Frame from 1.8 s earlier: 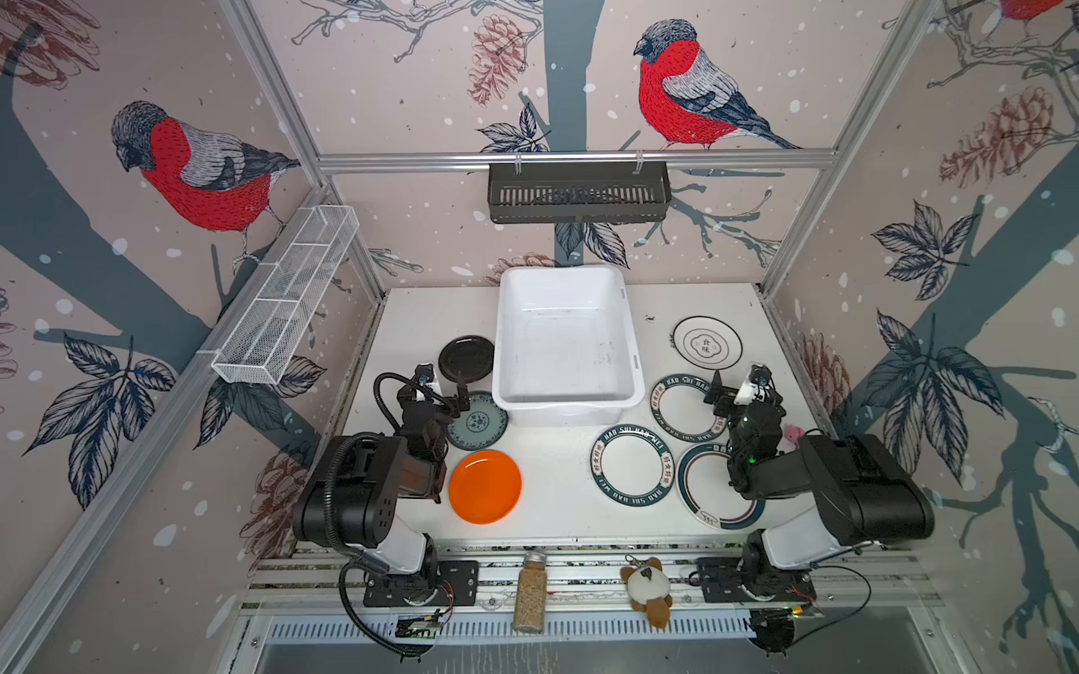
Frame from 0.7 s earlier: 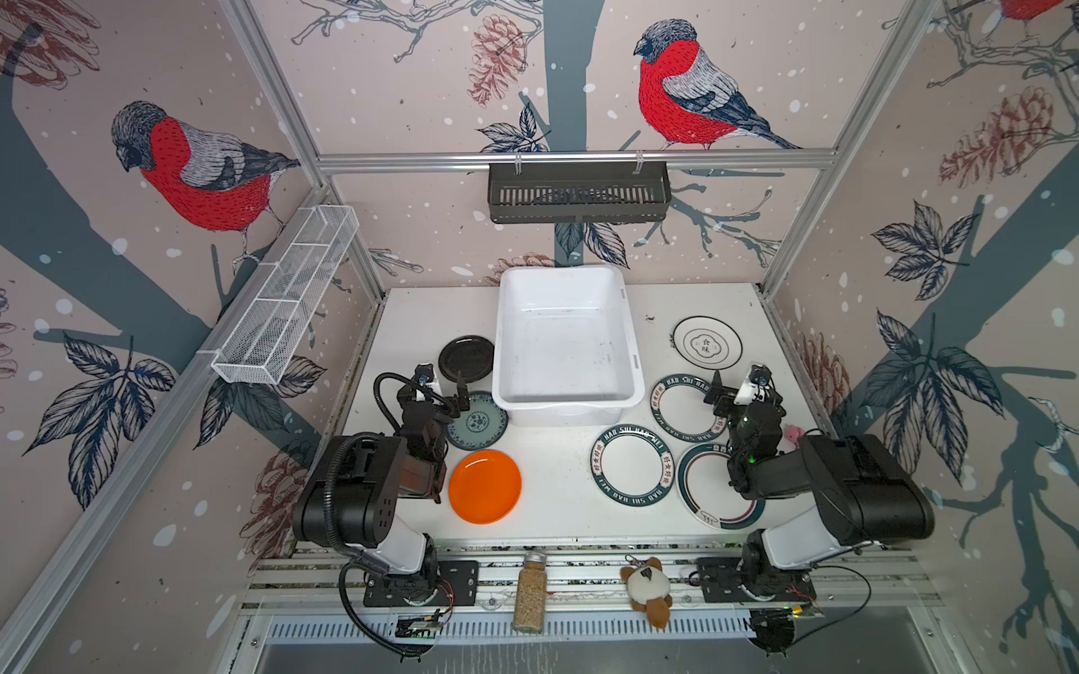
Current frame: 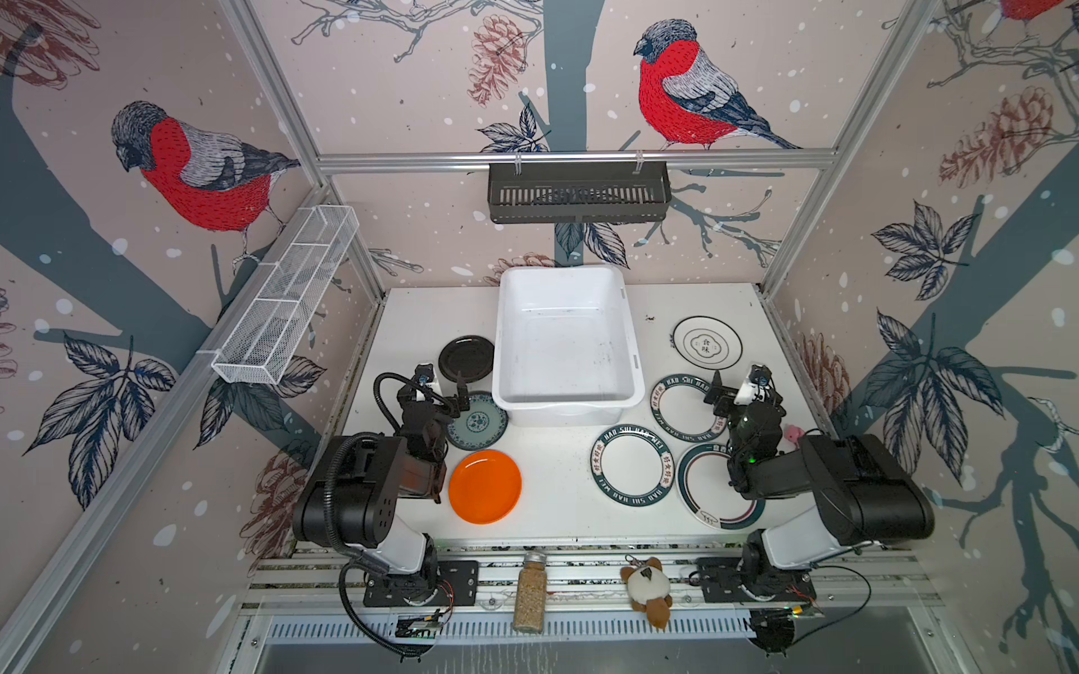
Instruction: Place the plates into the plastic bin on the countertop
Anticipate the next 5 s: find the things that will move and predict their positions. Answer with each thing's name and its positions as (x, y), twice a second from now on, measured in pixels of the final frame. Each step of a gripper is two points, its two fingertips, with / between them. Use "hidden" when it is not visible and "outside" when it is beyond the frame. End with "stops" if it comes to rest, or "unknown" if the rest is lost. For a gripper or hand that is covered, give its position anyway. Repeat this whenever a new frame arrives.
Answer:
white plate with thin dark rings: (706, 342) (706, 342) (706, 342) (706, 342) (706, 342) (706, 342) (706, 342) (706, 342) (705, 340) (710, 333) (710, 311)
robot's left gripper: (416, 377)/(458, 373) (410, 374)/(453, 369) (399, 352)/(444, 347) (405, 336)/(448, 343) (441, 328)/(479, 344) (453, 330)/(489, 347) (455, 330)/(490, 346) (457, 331)/(492, 348) (457, 330)/(492, 346) (454, 325)/(491, 342) (452, 321)/(489, 336)
robot's right gripper: (718, 373)/(761, 382) (723, 370)/(766, 381) (735, 321)/(775, 341) (727, 351)/(753, 376) (730, 362)/(747, 386) (726, 361)/(736, 380) (728, 351)/(734, 365) (729, 353)/(732, 361) (730, 357)/(731, 360) (733, 353)/(734, 355) (743, 327)/(743, 328)

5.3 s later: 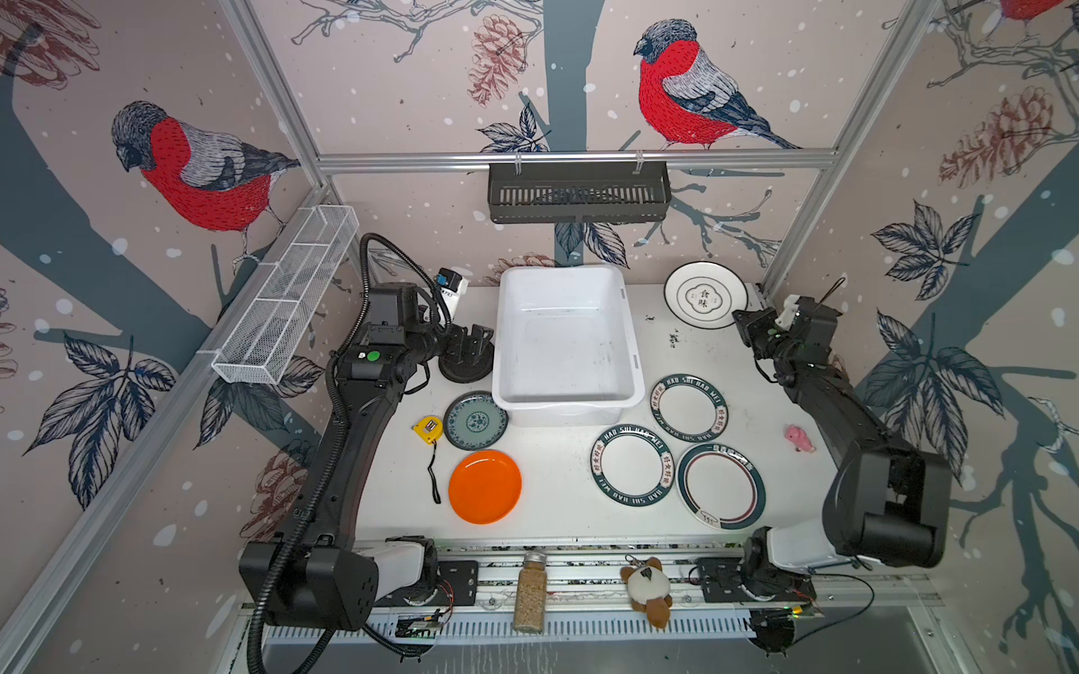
white plate with thin dark rings: (706, 295) (619, 285) (581, 298) (546, 312) (546, 324) stops
robot's left gripper: (453, 317)/(491, 332) (453, 304)/(492, 317) (450, 295)/(489, 308) (449, 301)/(489, 314) stops
robot's right gripper: (734, 313)/(735, 314) (654, 294)/(655, 295) (589, 301)/(590, 303) (570, 315)/(572, 316) (570, 325)/(572, 326) (567, 328)/(568, 329) (567, 332)/(570, 334) (568, 335)/(573, 340) (568, 330)/(576, 338) (568, 325)/(579, 334) (564, 320)/(578, 329)

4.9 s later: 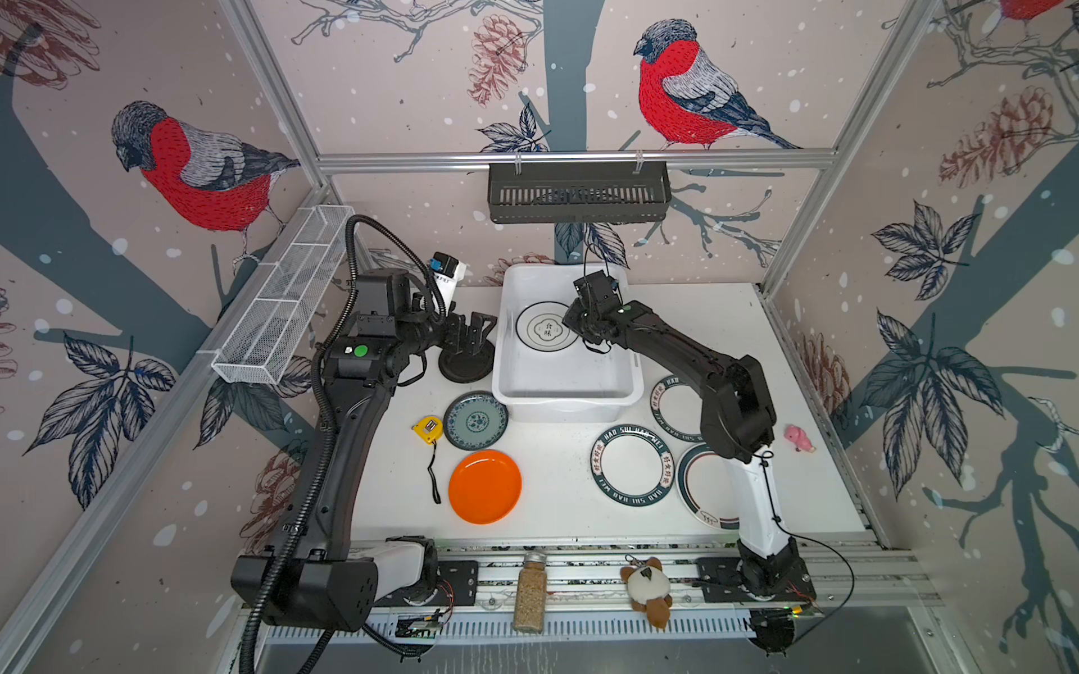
plate with lettered green rim: (688, 408) (688, 408) (688, 408) (688, 408) (688, 408) (688, 407) (689, 405) (690, 403) (687, 397) (688, 393) (699, 370)
robot's left gripper: (456, 304)/(494, 319) (460, 313)/(497, 333) (468, 323)/(502, 344) (471, 327)/(504, 348) stops
robot's right gripper: (565, 316)/(578, 326) (625, 343)/(640, 354) (723, 386)/(734, 404) (738, 416)/(747, 431) (729, 419)/(738, 432) (722, 420)/(728, 429) (721, 417)/(725, 422) (721, 416)/(724, 422) (716, 414)/(718, 417) (718, 408)/(719, 409) (732, 381)/(733, 383)

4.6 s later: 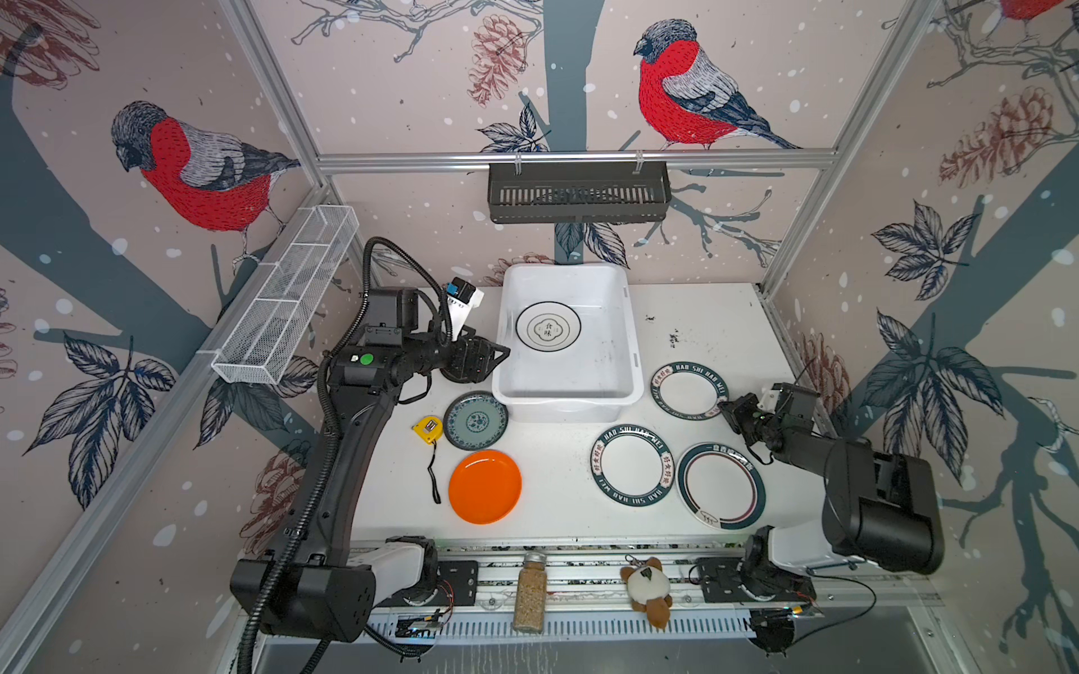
plate with lettered green rim: (690, 391) (701, 365) (712, 339) (706, 316) (660, 312) (609, 307) (560, 300) (549, 309) (551, 319) stops
robot's right gripper: (719, 405)/(720, 406) (736, 376)/(737, 378) (750, 353)/(751, 355) (742, 332)/(743, 333) (695, 324)/(696, 325) (634, 314)/(635, 315) (585, 303)/(586, 304) (571, 306)/(572, 307) (577, 319)/(578, 320) stops

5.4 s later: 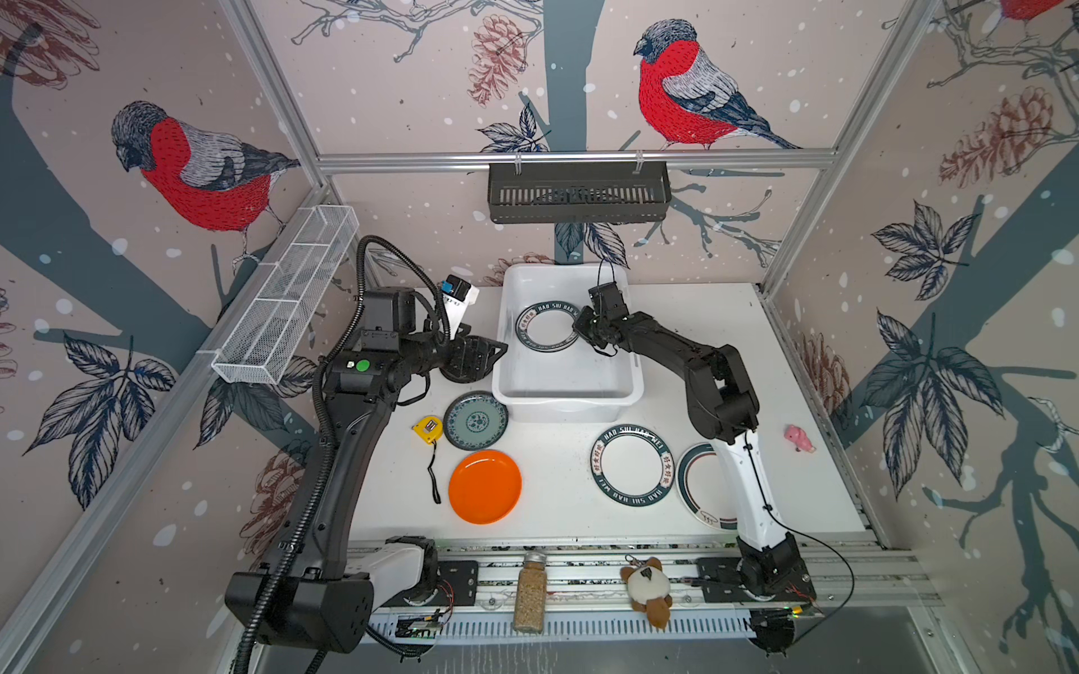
robot's right gripper: (573, 324)/(579, 329) (571, 325)/(579, 331) (571, 325)/(579, 331) (571, 314)/(580, 321) (582, 300)/(594, 307) (650, 361)/(667, 372) (735, 436)/(764, 479) (745, 466)/(772, 513) (734, 478)/(763, 523) (725, 486)/(752, 531) (715, 480)/(738, 525)

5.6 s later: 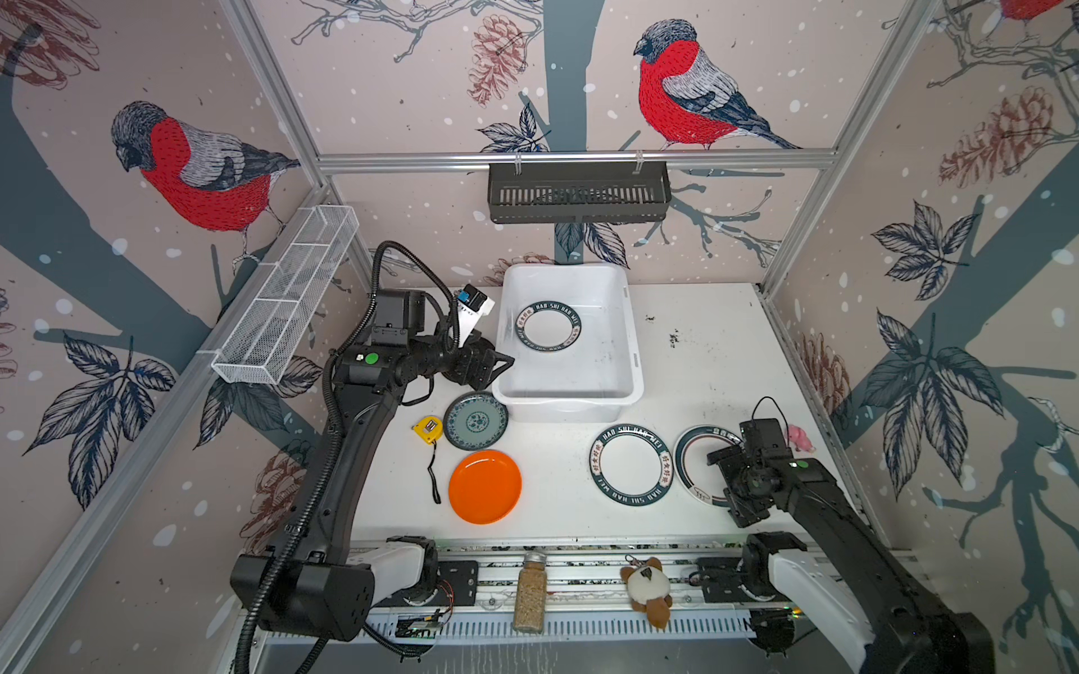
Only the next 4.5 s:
plate with green and red rim: (717, 467) (710, 447) (704, 434) (702, 428) (700, 423) (700, 421) (700, 419) (701, 418) (717, 388) (728, 366)
robot's right gripper: (711, 466)/(729, 509) (710, 453)/(720, 488) (708, 445)/(714, 473) (708, 447)/(712, 467) (708, 445)/(709, 458) (708, 447)/(709, 455) (709, 449)/(709, 452) (712, 448)/(712, 450) (727, 420)/(727, 422) (739, 398)/(739, 400)

